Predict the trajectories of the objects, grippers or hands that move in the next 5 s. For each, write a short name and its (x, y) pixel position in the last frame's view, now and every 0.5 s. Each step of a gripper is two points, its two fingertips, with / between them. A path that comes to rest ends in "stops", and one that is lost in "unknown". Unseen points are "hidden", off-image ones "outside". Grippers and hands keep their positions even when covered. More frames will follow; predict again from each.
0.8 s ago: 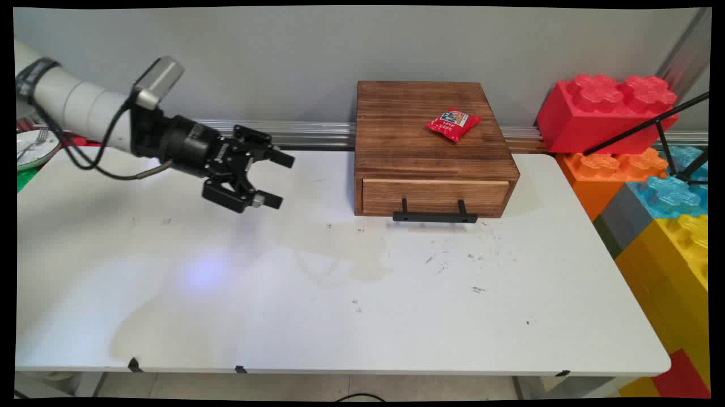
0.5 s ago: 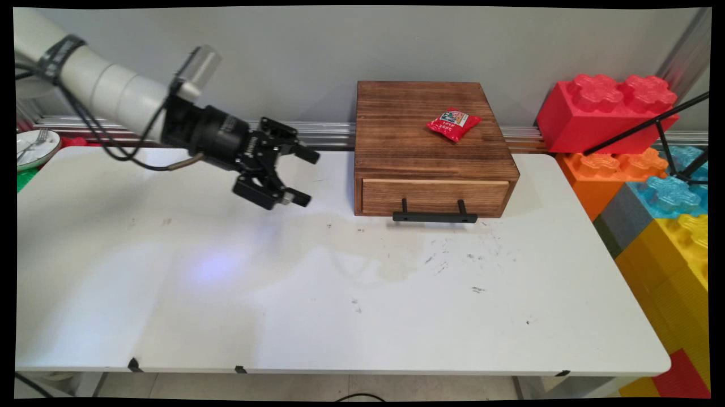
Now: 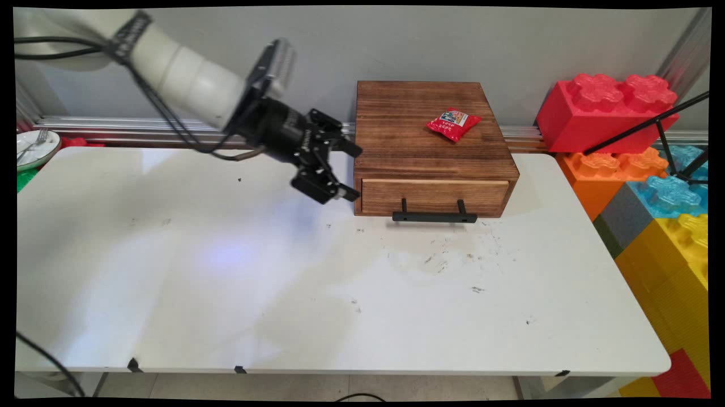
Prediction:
wooden drawer with black handle: (427, 162) (427, 162) (427, 162) (427, 162) (427, 162) (427, 162) (427, 162) (428, 167) (429, 174) (431, 184) (434, 192)
black robot gripper: (360, 153)/(357, 197) (379, 169)/(378, 211) (399, 185)/(401, 225) (415, 195)/(418, 234) (424, 202)/(428, 239) (430, 209)/(436, 246) (432, 214)/(439, 252) (433, 223)/(439, 263) (433, 233)/(439, 275) (431, 245)/(437, 290) (432, 257)/(438, 303)

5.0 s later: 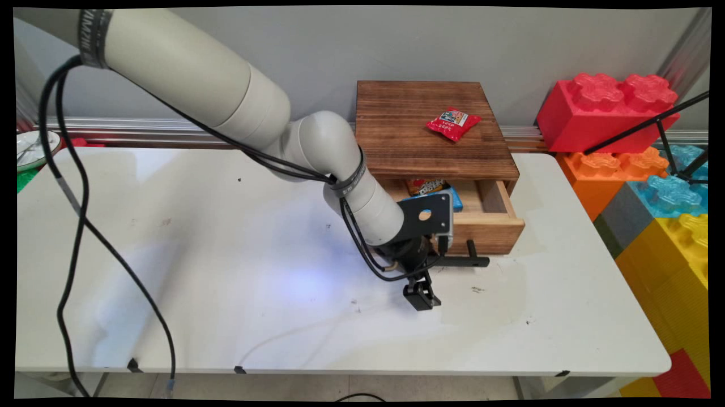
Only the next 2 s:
wooden drawer with black handle: (434, 192) (436, 202) (437, 212) (439, 223) (441, 231)
orange snack bag: (426, 184) (427, 193) (429, 203) (431, 212) (432, 219)
blue snack pack: (432, 203) (434, 214) (435, 225) (437, 235) (438, 242)
black robot gripper: (432, 257)/(438, 303) (433, 270)/(441, 319) (437, 285)/(445, 336) (441, 300)/(449, 353) (443, 311)/(452, 366)

